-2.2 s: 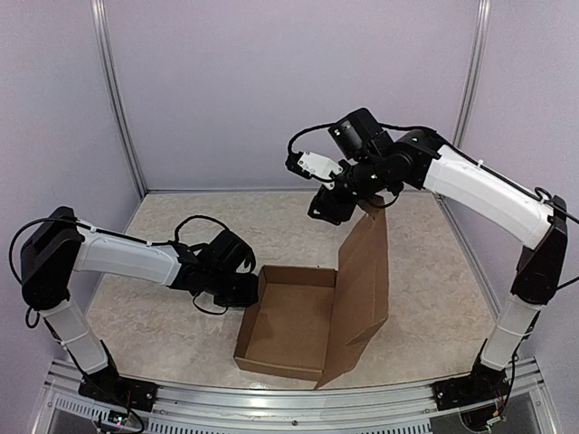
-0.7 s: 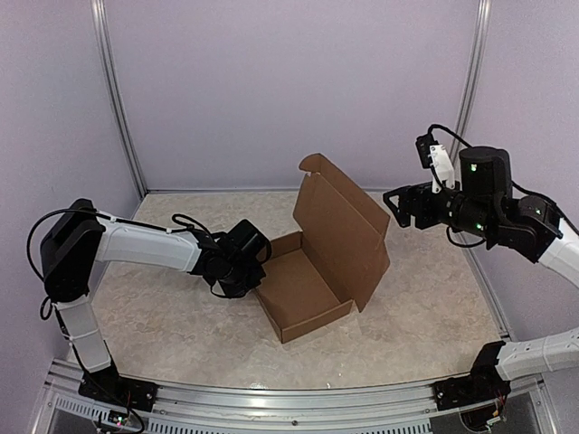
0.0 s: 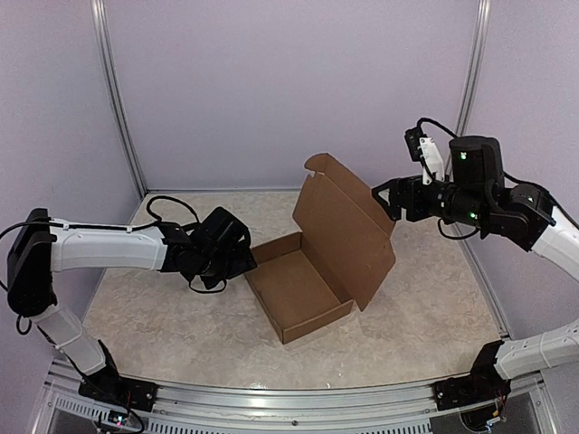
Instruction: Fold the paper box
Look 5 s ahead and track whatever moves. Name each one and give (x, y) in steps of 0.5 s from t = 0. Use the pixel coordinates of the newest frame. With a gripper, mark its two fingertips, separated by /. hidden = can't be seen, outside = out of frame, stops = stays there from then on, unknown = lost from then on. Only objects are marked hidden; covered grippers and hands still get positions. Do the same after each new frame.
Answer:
brown cardboard box: (326, 260) (326, 260) (326, 260) (326, 260) (322, 250) (315, 238) (308, 234) (298, 242) (291, 247) stops
robot's left gripper: (222, 274)/(251, 260) (211, 228)/(243, 225) (236, 228)/(263, 235) (254, 240)/(274, 245) (259, 245)/(268, 248) (258, 255)/(259, 256) (249, 273)/(250, 273) (244, 288)/(246, 288) (230, 293)/(244, 294) (212, 269)/(247, 270) (179, 237)/(216, 236)
robot's right gripper: (374, 191)/(405, 185) (382, 233)/(410, 223) (388, 245)/(414, 233) (389, 251)/(415, 239) (386, 253)/(412, 240) (379, 251)/(405, 237) (385, 236)/(415, 224) (369, 225)/(395, 216) (367, 214)/(388, 208) (357, 203)/(371, 198) (354, 205)/(358, 203)

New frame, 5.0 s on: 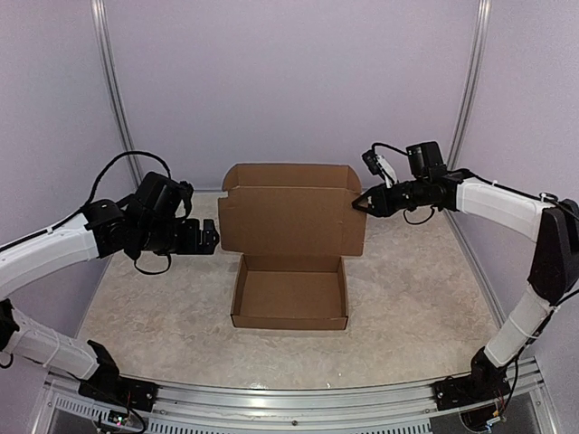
brown cardboard box: (291, 247) (292, 249) (292, 251) (292, 254) (289, 257) (288, 258) (287, 257) (286, 257) (289, 258) (293, 259) (298, 268)
robot's left gripper: (181, 239)/(218, 238) (165, 219)/(198, 215) (190, 204)/(217, 208) (201, 198)/(218, 211) (213, 198)/(224, 214) (219, 203)/(225, 215) (224, 208)/(224, 208) (222, 216)/(222, 217) (229, 219)/(229, 219) (235, 224)/(235, 224) (238, 236)/(238, 236)
robot's right gripper: (354, 204)/(359, 202) (355, 205)/(355, 205) (358, 210)/(358, 210) (359, 214)/(359, 214) (357, 217)/(357, 217) (356, 219)/(356, 219) (355, 220)/(355, 220) (349, 216)/(349, 216) (354, 219)/(354, 219) (354, 223)/(354, 223) (354, 229)/(354, 229)

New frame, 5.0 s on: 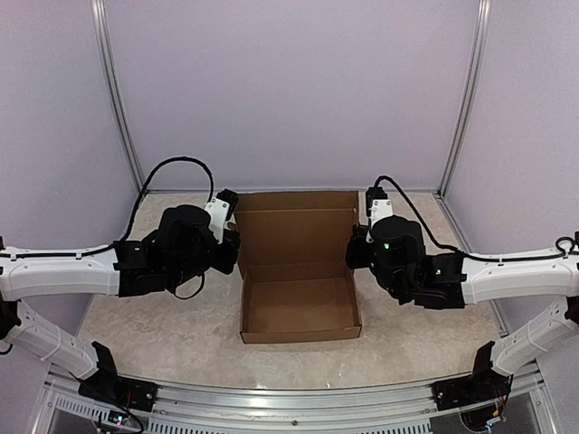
brown cardboard box: (298, 268) (301, 273) (305, 283) (310, 302) (320, 312) (331, 305) (342, 297) (342, 288) (340, 283) (337, 284) (335, 278)
robot's left gripper: (238, 236)/(238, 236) (241, 237)/(241, 238) (247, 255)/(247, 255) (250, 278)/(251, 278) (260, 291)/(260, 291) (276, 288)/(277, 288) (281, 280)/(281, 280) (284, 275)/(285, 275) (279, 272)/(279, 272) (279, 275)/(279, 275) (274, 288)/(283, 291)
robot's right gripper: (354, 228)/(354, 228) (355, 234)/(355, 234) (360, 246)/(360, 246) (366, 269)/(366, 269) (378, 284)/(378, 284) (393, 291)/(394, 291) (393, 295)/(410, 296) (397, 300)/(421, 295) (373, 282)/(400, 268) (330, 222)/(356, 215) (329, 248)/(351, 243)

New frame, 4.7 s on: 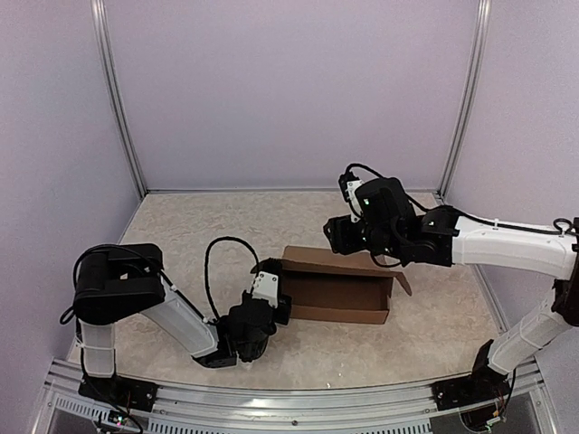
brown cardboard box: (337, 285) (333, 271) (331, 275) (331, 278) (331, 278) (331, 278) (331, 278) (326, 281) (315, 287) (305, 294) (305, 294)
robot's left gripper: (279, 279)/(280, 279) (269, 293)/(290, 301) (243, 248)/(276, 259) (236, 204)/(266, 212) (262, 205)/(287, 212) (275, 239)/(297, 244) (282, 251)/(301, 254) (281, 259)/(295, 260) (256, 281)/(271, 279) (231, 286)/(254, 284) (179, 266)/(209, 257)
robot's right gripper: (325, 229)/(349, 223) (331, 257)/(352, 252) (328, 269)/(347, 264) (328, 278)/(348, 270) (347, 252)/(381, 242) (382, 270)/(416, 273) (375, 272)/(400, 282) (366, 274)/(386, 284) (354, 280)/(370, 286) (346, 261)/(361, 265) (352, 269)/(368, 270)

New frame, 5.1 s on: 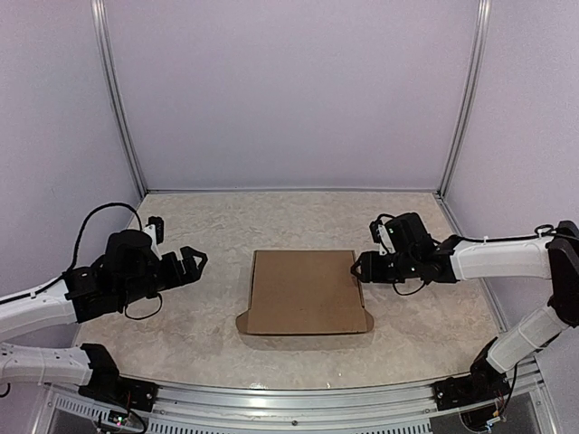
brown cardboard box: (305, 294) (305, 294) (305, 294) (308, 295) (313, 295) (317, 295) (320, 294) (322, 291) (321, 286) (309, 279) (298, 271)
robot's left gripper: (176, 267)/(205, 257) (183, 280)/(215, 273) (213, 279)/(243, 274) (228, 284)/(257, 279) (243, 287)/(268, 278) (252, 296)/(272, 281) (260, 295)/(277, 277) (272, 292)/(284, 272) (277, 287)/(284, 272) (272, 290)/(277, 275) (255, 275)/(256, 259)
robot's right gripper: (353, 269)/(368, 270) (354, 273)/(367, 274) (358, 274)/(366, 275) (361, 272)/(361, 272) (366, 272)/(366, 272) (369, 272)/(369, 272) (373, 273)/(373, 273) (374, 272)/(374, 272) (375, 272)/(375, 272) (375, 273)/(383, 273) (371, 241)/(391, 234)

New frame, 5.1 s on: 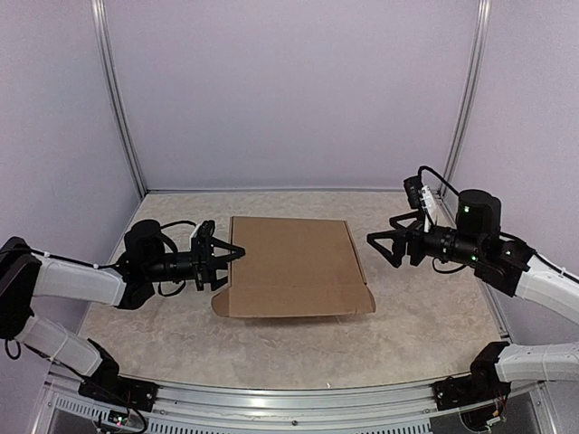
brown cardboard box: (295, 269) (262, 275) (257, 286) (255, 297) (254, 306) (255, 308) (262, 308) (270, 302) (270, 294) (279, 297) (287, 304)
robot's left gripper: (242, 269)/(242, 252) (207, 266)/(204, 247) (202, 281)/(197, 263) (195, 281)/(185, 264) (198, 284)/(186, 266) (199, 283)/(187, 265) (202, 287)/(191, 265) (177, 271)/(182, 255) (150, 259)/(164, 250) (155, 260)/(165, 255) (181, 266)/(198, 271)
robot's right gripper: (368, 238)/(390, 222) (357, 271)/(368, 217) (348, 307)/(352, 256) (344, 313)/(349, 276) (332, 309)/(339, 276) (333, 306)/(338, 286) (338, 308)/(343, 286) (347, 318)/(352, 287) (341, 317)/(347, 284) (340, 330)/(345, 301) (344, 337)/(348, 311)

